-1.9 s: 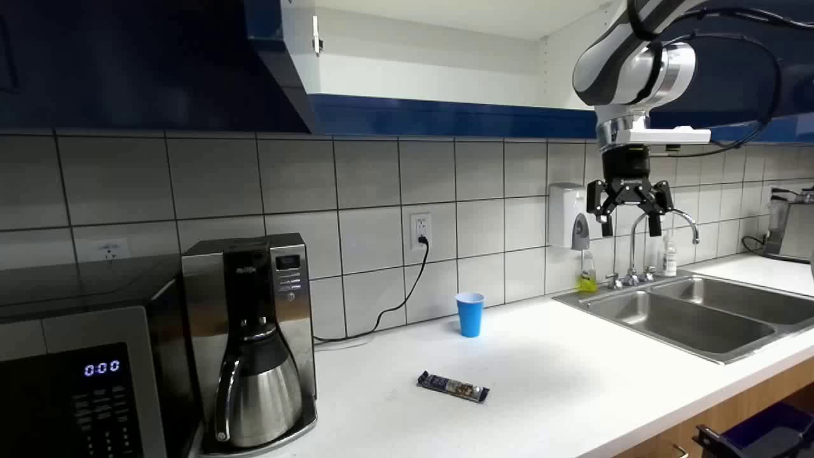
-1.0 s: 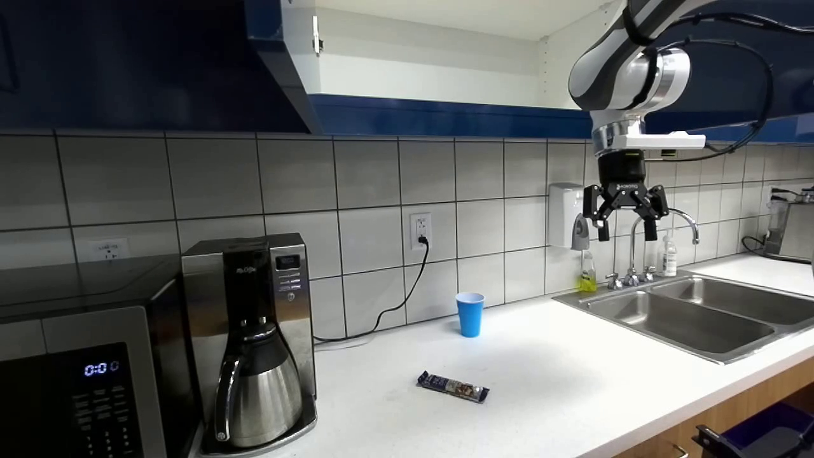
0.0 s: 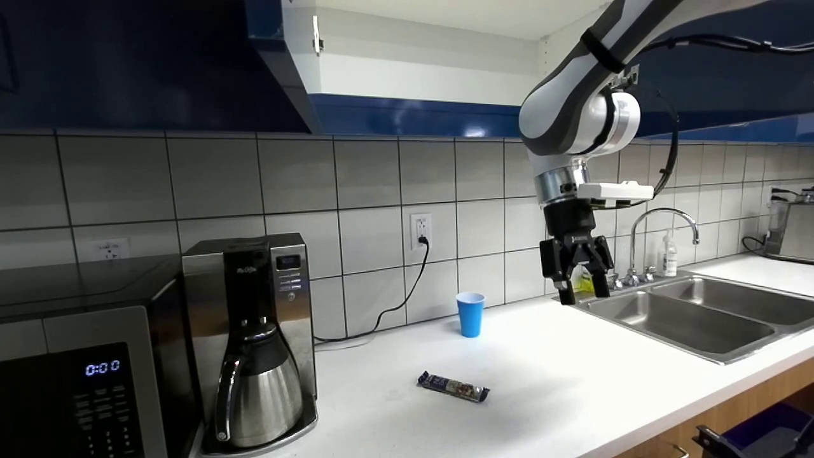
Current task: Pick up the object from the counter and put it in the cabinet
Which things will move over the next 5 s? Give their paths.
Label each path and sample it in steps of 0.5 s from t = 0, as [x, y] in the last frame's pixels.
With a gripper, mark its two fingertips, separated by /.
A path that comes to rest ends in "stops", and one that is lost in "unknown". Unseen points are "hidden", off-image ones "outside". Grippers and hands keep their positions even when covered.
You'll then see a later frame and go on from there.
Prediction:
gripper: [600, 297]/[571, 305] [570, 326]/[543, 336] [554, 358]/[528, 372] [522, 368]/[501, 384] [502, 368]/[485, 386] [483, 373]/[467, 391] [467, 374]/[452, 393] [460, 374]/[445, 393] [457, 376]/[443, 394] [453, 381]/[447, 389] [455, 382]/[449, 388]

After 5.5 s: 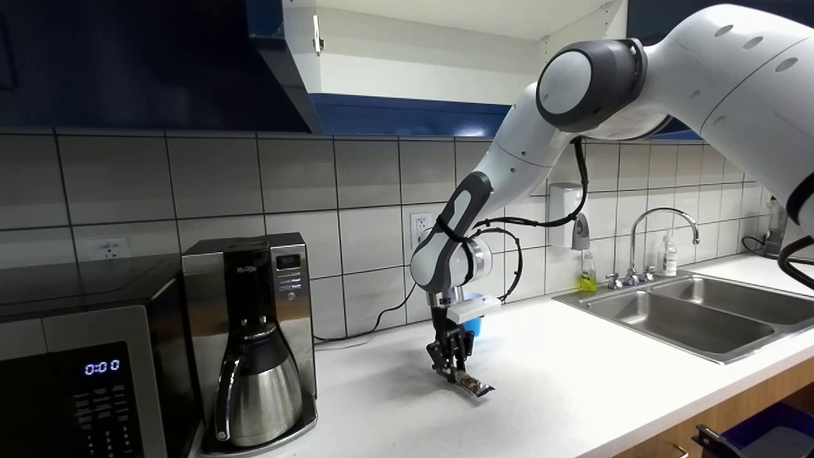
dark wrapped snack bar: [464, 379] [473, 364] [498, 355] [530, 347] [558, 334] [577, 301] [597, 242] [604, 179] [594, 111] [571, 67] [532, 59]
gripper: [461, 377]/[453, 382] [468, 361]/[458, 365] [493, 351]/[483, 355] [527, 345]/[516, 349] [555, 335]/[544, 339] [575, 303]/[563, 306] [598, 251]/[585, 253] [602, 184]/[588, 185] [595, 116]/[580, 114] [571, 72]/[556, 68] [532, 66]/[518, 62]

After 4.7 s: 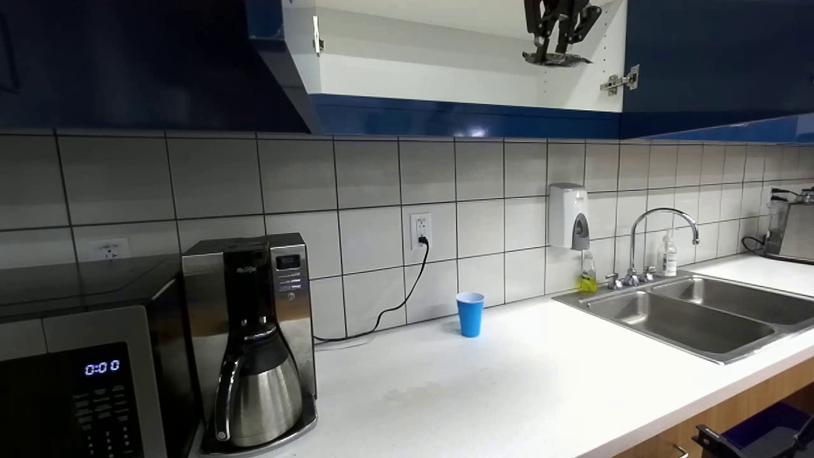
dark wrapped snack bar: [556, 59] [510, 59] [487, 66] [468, 74] [458, 83] [451, 92] [448, 95] stops
gripper: [555, 67]/[541, 64] [512, 64]/[498, 61] [485, 68]/[472, 65] [470, 74]/[458, 71] [461, 82]/[449, 78] [454, 94]/[442, 91] [452, 101]/[437, 97] [461, 106]/[429, 97] [463, 101]/[431, 91] [477, 84]/[444, 74] [501, 76]/[466, 66]

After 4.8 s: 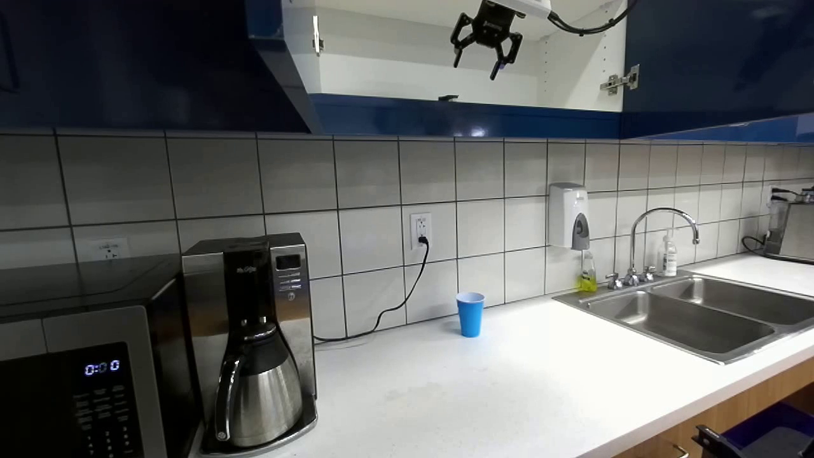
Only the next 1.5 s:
gripper: [491, 78]/[457, 68] [516, 79]/[480, 70] [555, 93]/[518, 84] [593, 126]/[554, 116]

